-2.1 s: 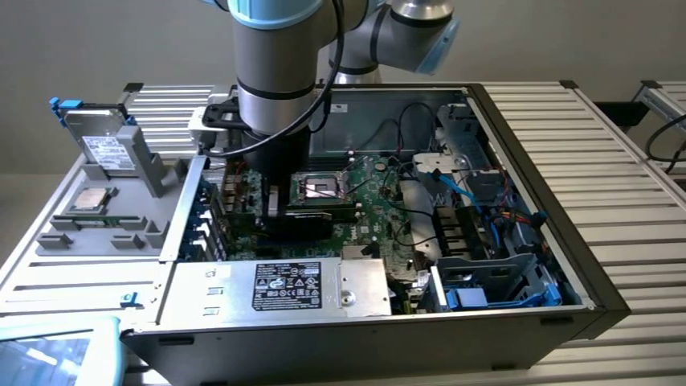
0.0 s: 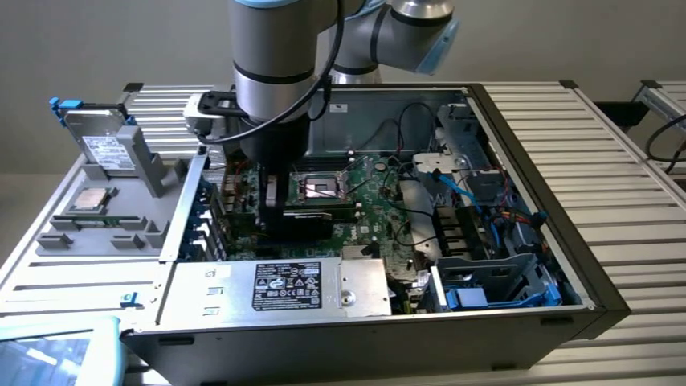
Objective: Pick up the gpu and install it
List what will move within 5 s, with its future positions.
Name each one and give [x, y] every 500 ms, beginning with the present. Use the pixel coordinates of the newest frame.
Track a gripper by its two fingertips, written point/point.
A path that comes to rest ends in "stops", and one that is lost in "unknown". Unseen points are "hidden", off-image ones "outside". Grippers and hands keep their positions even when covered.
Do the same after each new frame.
gripper: [277, 208]/[275, 228] [276, 207]/[275, 226] [276, 206]/[274, 224] [275, 212]/[275, 216] [275, 214]/[275, 215] [273, 213]/[273, 214] [270, 212]/[270, 213] stops

